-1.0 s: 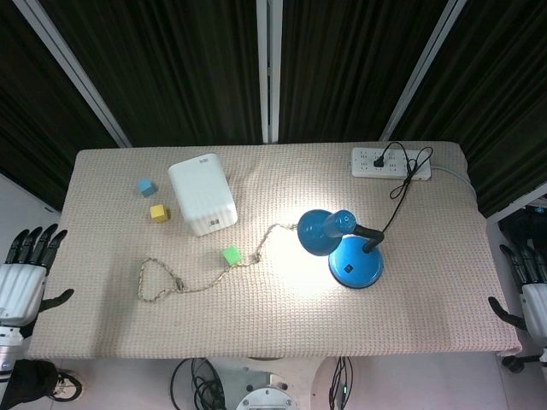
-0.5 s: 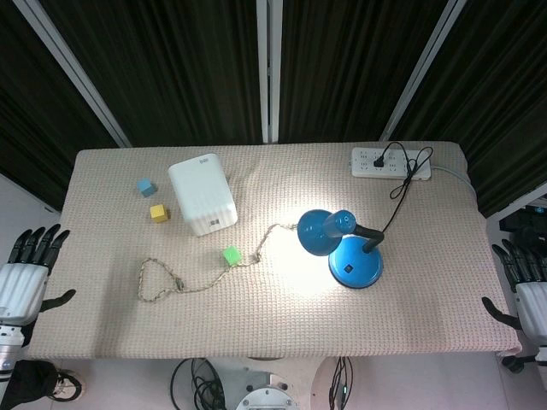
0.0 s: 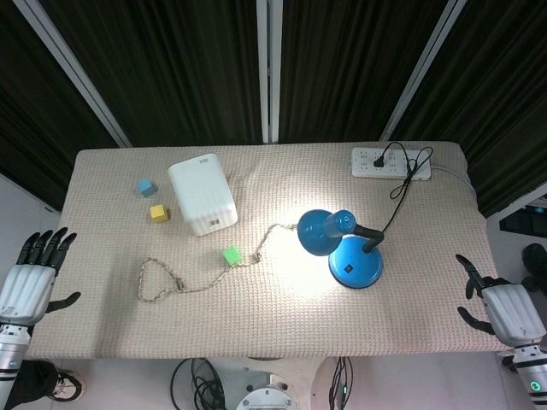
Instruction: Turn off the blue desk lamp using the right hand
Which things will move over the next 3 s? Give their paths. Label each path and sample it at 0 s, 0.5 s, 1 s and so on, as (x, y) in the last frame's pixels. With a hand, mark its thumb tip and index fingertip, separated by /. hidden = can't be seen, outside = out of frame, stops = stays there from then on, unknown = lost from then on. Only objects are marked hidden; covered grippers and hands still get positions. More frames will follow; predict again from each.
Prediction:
right robot hand: (459, 308)/(456, 255) (406, 310)/(385, 275) (382, 300)/(360, 271) (371, 296)/(349, 269) (371, 295)/(348, 267) (375, 295)/(353, 266) (439, 294)/(427, 256)

